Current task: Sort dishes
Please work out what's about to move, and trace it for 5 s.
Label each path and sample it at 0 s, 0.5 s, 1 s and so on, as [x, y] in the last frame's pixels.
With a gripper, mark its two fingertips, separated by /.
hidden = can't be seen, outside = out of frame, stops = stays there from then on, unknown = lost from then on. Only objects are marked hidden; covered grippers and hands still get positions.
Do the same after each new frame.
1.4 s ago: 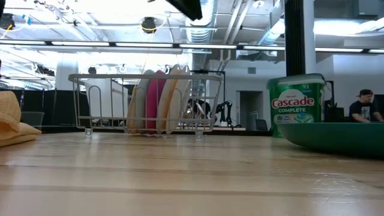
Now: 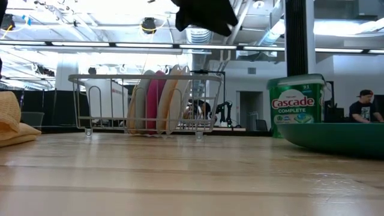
green plate: [372, 140] [372, 140] [372, 140] [372, 140] [372, 140] [372, 140] [372, 140] [372, 140] [371, 139] [353, 139] [331, 139]
robot's left gripper: [225, 35]/[230, 27] outside outside outside outside [247, 3]/outside [250, 5]/outside outside outside outside outside
robot's right gripper: outside outside outside outside outside outside outside outside outside [352, 138]/[352, 138] [362, 83]/[362, 83]

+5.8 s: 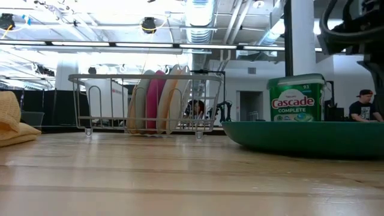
green plate: [326, 139] [326, 139] [326, 139] [326, 139] [326, 138] [320, 131] [299, 114] [272, 109] [268, 103] [271, 99] [274, 97]
white plate: hidden hidden hidden hidden hidden [316, 117] [303, 91] [278, 86] [278, 78] [283, 72] [286, 69]
robot's left gripper: outside outside outside outside [216, 24]/[217, 19] [216, 25]/[217, 19] [216, 27]/[218, 21] [202, 56]/[209, 49] [177, 76]/[184, 71] [177, 62]/[180, 56] [170, 31]/[162, 22]
robot's right gripper: outside outside outside outside outside outside [366, 142]/[366, 142] [324, 140]/[324, 140] [297, 137]/[297, 137] [293, 137]/[293, 137] [293, 137]/[293, 137]

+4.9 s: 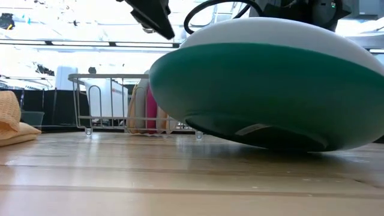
green plate: [273, 97] [280, 96] [287, 93] [287, 97] [295, 113] [304, 128] [311, 141] stops
white plate: [285, 70] [292, 66] [299, 62] [291, 59] [264, 38] [237, 17] [216, 0] hidden hidden [121, 0] [124, 0]
robot's left gripper: [169, 40]/[163, 31] outside [204, 30]/[189, 36] [209, 71]/[195, 83] [213, 76]/[210, 79] [209, 55]/[208, 57] outside outside outside outside outside
robot's right gripper: [293, 137]/[293, 137] [290, 136]/[290, 136] [288, 136]/[288, 136] [288, 136]/[288, 136] [291, 133]/[291, 133] [297, 31]/[297, 31] outside outside outside outside outside

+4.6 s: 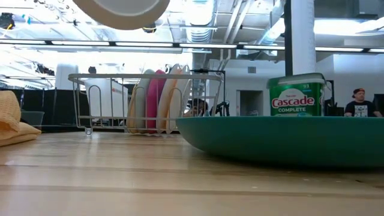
white plate: [121, 0] [125, 0] [130, 0] [133, 0] [133, 0] hidden hidden hidden hidden hidden hidden

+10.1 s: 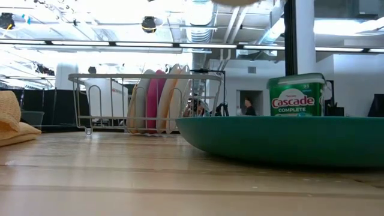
white plate: [235, 0] hidden hidden hidden hidden [257, 0] hidden hidden hidden hidden hidden

